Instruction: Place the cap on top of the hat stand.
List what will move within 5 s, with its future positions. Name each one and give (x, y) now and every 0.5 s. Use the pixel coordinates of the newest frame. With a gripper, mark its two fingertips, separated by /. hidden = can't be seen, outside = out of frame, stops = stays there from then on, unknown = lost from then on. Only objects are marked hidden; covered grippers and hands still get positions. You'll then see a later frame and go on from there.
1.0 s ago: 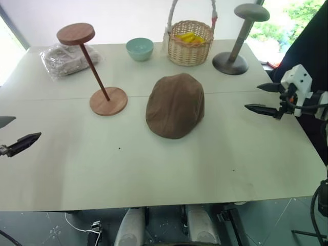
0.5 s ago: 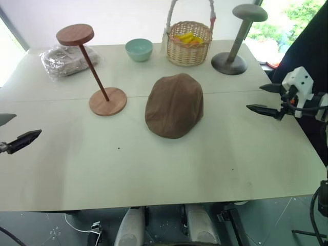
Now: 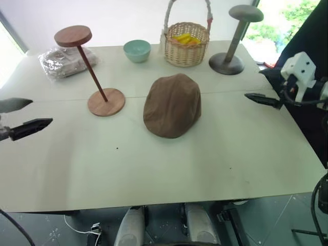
brown flat cap: (172, 106) (172, 106) (172, 106) (172, 104) (173, 100) (172, 95) (172, 93) (172, 65) (139, 15) (75, 13) (58, 37)
left gripper: (33, 101)/(53, 119) (85, 106)/(90, 134) (105, 113)/(105, 141) (105, 113)/(106, 140) (104, 111)/(106, 138) (103, 105)/(106, 132) (101, 101)/(107, 128) (72, 80)/(87, 103) (32, 65)/(57, 83) outside outside
right gripper: (259, 72)/(244, 95) (213, 83)/(207, 114) (183, 118)/(182, 144) (172, 117)/(171, 139) (173, 105)/(173, 123) (174, 110)/(175, 116) (178, 108)/(178, 111) (181, 72)/(182, 76) (184, 23)/(184, 27) outside (70, 33)/(70, 38)

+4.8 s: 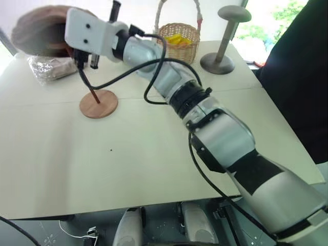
brown flat cap: (54, 31) (63, 45) (68, 55) (70, 55) (72, 54) (72, 52) (71, 50) (67, 40) (58, 33) (68, 48) (75, 58)
left gripper: outside outside outside outside (53, 61)/(74, 96) (56, 57)/(71, 82) (54, 52)/(60, 59) (50, 43)/(53, 50) (38, 38)/(40, 45) (45, 53)/(49, 68) (39, 64)/(53, 89)
right gripper: (66, 26)/(66, 30) (76, 45)/(76, 50) (95, 54)/(94, 69) (142, 45)/(141, 60) (190, 35)/(187, 51) (201, 33)/(196, 50) (201, 34)/(196, 52) (202, 36)/(196, 54) (203, 37)/(198, 55) (205, 36)/(199, 54) (205, 35)/(199, 53)

